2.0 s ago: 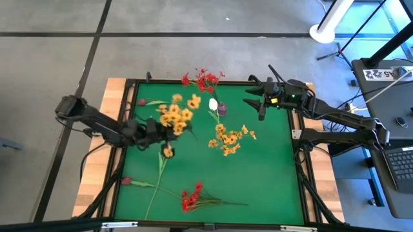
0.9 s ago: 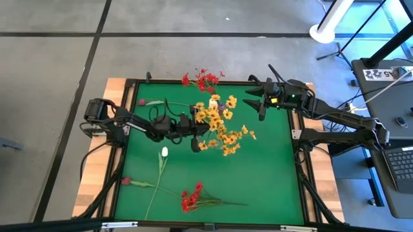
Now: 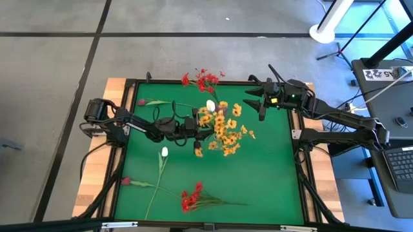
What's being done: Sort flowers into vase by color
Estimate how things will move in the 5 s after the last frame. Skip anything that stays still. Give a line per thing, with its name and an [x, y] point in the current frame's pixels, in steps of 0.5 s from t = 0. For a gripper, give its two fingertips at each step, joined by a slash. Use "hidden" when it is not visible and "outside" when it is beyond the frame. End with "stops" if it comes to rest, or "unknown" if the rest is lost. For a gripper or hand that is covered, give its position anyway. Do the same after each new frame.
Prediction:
robot's left gripper: [218, 127]/[218, 131] [215, 126]/[217, 135] [199, 124]/[201, 135] [176, 131]/[181, 139] [159, 154]/[164, 160] [149, 175]/[152, 184] [146, 179]/[146, 189] [143, 179]/[143, 184] [146, 166]/[146, 166] [160, 141]/[160, 141] [170, 127]/[170, 127]
robot's right gripper: [243, 100]/[245, 92] [243, 100]/[245, 92] [243, 100]/[245, 93] [243, 101]/[245, 93] [243, 102]/[245, 94] [243, 102]/[245, 94] [243, 101]/[245, 94] [243, 101]/[245, 94] [243, 100]/[246, 92] [246, 98]/[247, 87] [230, 105]/[231, 93]

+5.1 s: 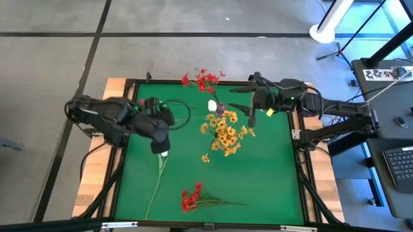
dark pink tulip: hidden hidden [169, 103] [174, 105] [178, 106] [179, 104] [176, 98] [179, 85] [185, 77] [196, 72] [205, 70]
robot's left gripper: [171, 123]/[171, 123] [171, 103]/[171, 103] [175, 100]/[175, 100] [179, 108]/[179, 108] [180, 112]/[180, 112] [179, 104]/[179, 104] [178, 97]/[180, 101] [174, 87]/[178, 97] [163, 89]/[166, 100] [174, 102]/[175, 113] [196, 86]/[198, 96]
robot's right gripper: [227, 105]/[229, 93] [214, 103]/[216, 91] [204, 98]/[206, 88] [207, 93]/[209, 84] [208, 91]/[209, 85] [209, 91]/[209, 90] [210, 90]/[210, 90] [217, 80]/[217, 80] [222, 76]/[222, 76] [221, 82]/[221, 82] [223, 84]/[223, 84]

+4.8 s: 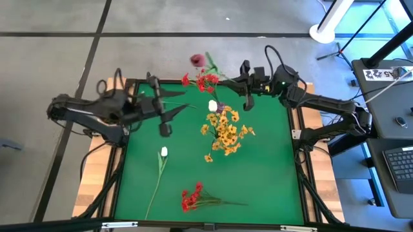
dark pink tulip: [208, 66] [201, 76] [196, 79] [192, 79] [192, 79] [191, 79] [189, 79] [189, 80] [189, 80] [186, 77] [219, 58]
robot's left gripper: [186, 93]/[189, 104] [205, 79]/[207, 89] [207, 77]/[208, 87] [208, 79]/[208, 79] [202, 76]/[202, 77] [202, 77]/[202, 77] [202, 80]/[202, 80] [203, 82]/[203, 82] [203, 84]/[203, 84] [195, 75]/[198, 84] [178, 75]/[182, 85]
robot's right gripper: [223, 83]/[223, 83] [220, 88]/[220, 88] [216, 91]/[216, 91] [214, 93]/[214, 92] [219, 96]/[219, 88] [218, 95]/[218, 85] [215, 98]/[216, 89] [215, 96]/[216, 93] [216, 95]/[216, 94] [218, 86]/[218, 86] [234, 78]/[234, 78]

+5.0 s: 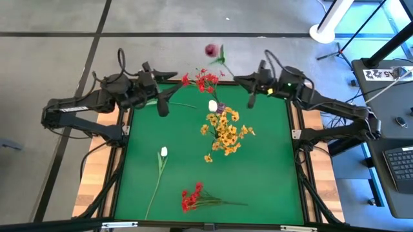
dark pink tulip: [219, 58] [223, 61] [227, 65] [221, 67] [217, 69] [214, 71] [212, 74] [216, 79] [215, 82] [207, 83] [199, 84]
robot's left gripper: [178, 75]/[182, 85] [180, 85]/[184, 93] [181, 88]/[185, 96] [181, 89]/[185, 97] [181, 89]/[185, 97] [181, 89]/[185, 97] [181, 90]/[185, 97] [181, 90]/[185, 98] [181, 91]/[185, 99] [181, 92]/[185, 100] [183, 97]/[187, 104]
robot's right gripper: [234, 78]/[234, 78] [242, 86]/[242, 86] [229, 92]/[229, 92] [221, 95]/[221, 95] [219, 95]/[219, 95] [217, 99]/[217, 99] [218, 101]/[218, 101] [221, 106]/[221, 105] [220, 108]/[222, 103] [229, 105]/[232, 97] [245, 105]/[248, 96]

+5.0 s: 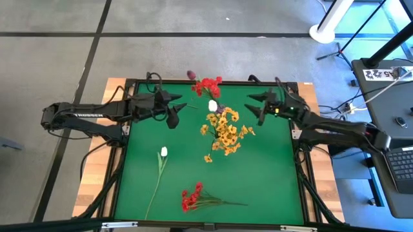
red flower bunch: [203, 200] [203, 200] [203, 200] [203, 200] [203, 200] [203, 200] [203, 200] [203, 200] [203, 198] [199, 197] [195, 193]
robot's right gripper: [245, 105]/[248, 96] [259, 116]/[259, 105] [258, 135]/[255, 123] [243, 165]/[240, 153] [245, 180]/[243, 167] [237, 194]/[234, 182] [228, 205]/[226, 193] [225, 204]/[224, 193] [223, 203]/[222, 192] [222, 197]/[222, 196] [219, 191]/[219, 191]

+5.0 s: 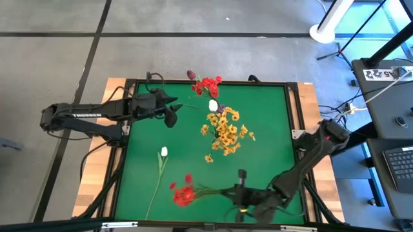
red flower bunch: [195, 193] [190, 178] [216, 108] [227, 68] [241, 73] [227, 75] [219, 76] [225, 72] [232, 71] [228, 73] [223, 72]
robot's left gripper: [178, 99]/[182, 105] [180, 101]/[183, 107] [180, 104]/[183, 110] [180, 105]/[183, 111] [180, 104]/[183, 110] [182, 101]/[185, 107] [183, 92]/[186, 98] [187, 82]/[189, 88] [210, 73]/[212, 80] [223, 73]/[225, 80] [224, 75]/[225, 79]
robot's right gripper: [219, 191]/[219, 191] [211, 166]/[211, 166] [227, 107]/[227, 107] [239, 77]/[239, 76] [238, 87]/[238, 87] [229, 91]/[229, 91] [221, 92]/[221, 91] [225, 87]/[225, 86] [228, 85]/[228, 85] [225, 88]/[225, 88] [221, 89]/[221, 88]

